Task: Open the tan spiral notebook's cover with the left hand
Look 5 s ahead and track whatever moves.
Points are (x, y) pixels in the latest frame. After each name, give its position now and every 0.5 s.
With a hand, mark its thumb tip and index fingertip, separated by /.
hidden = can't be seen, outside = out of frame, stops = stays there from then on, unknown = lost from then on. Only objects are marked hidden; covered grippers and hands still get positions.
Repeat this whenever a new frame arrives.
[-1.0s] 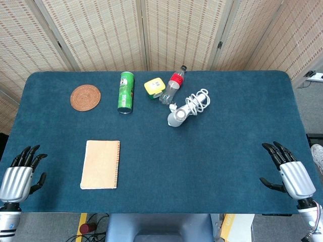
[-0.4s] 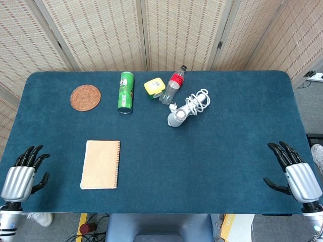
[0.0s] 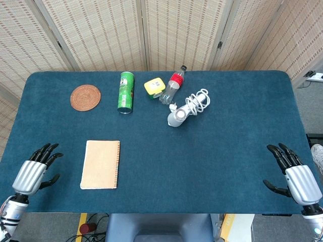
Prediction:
tan spiral notebook: (100, 164) (100, 164) (100, 164) (102, 164) (110, 162) (116, 159) (118, 157) (116, 158) (109, 161) (105, 164) (119, 166)
left hand: (59, 174)/(63, 155) (69, 172)/(77, 152) (75, 172)/(84, 152) (84, 173)/(94, 154) (92, 173)/(103, 154) (99, 170)/(109, 153) (104, 167)/(114, 154) (105, 162)/(111, 160) (106, 164)/(111, 162) (121, 171)/(127, 167) (143, 174)/(159, 165)

